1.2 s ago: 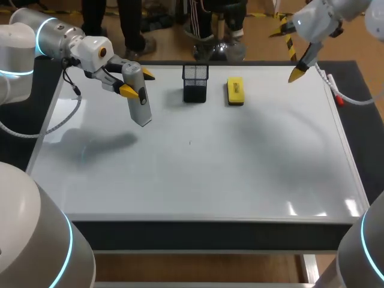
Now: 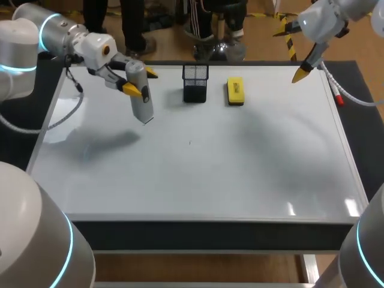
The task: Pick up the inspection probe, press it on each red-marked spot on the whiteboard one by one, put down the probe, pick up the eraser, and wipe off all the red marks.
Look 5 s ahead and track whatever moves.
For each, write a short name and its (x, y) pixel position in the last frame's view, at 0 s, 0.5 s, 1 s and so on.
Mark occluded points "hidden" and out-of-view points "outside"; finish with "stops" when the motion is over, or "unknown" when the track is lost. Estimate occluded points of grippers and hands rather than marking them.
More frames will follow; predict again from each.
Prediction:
gray inspection probe: (140, 92) (150, 68) (160, 44) (177, 37) (190, 37) (195, 40) (195, 44) (195, 48) (195, 52) (195, 57) (195, 63)
robot's left gripper: (146, 82) (157, 51) (169, 30) (189, 24) (200, 23) (204, 27) (203, 31) (203, 35) (203, 38) (204, 45) (204, 51)

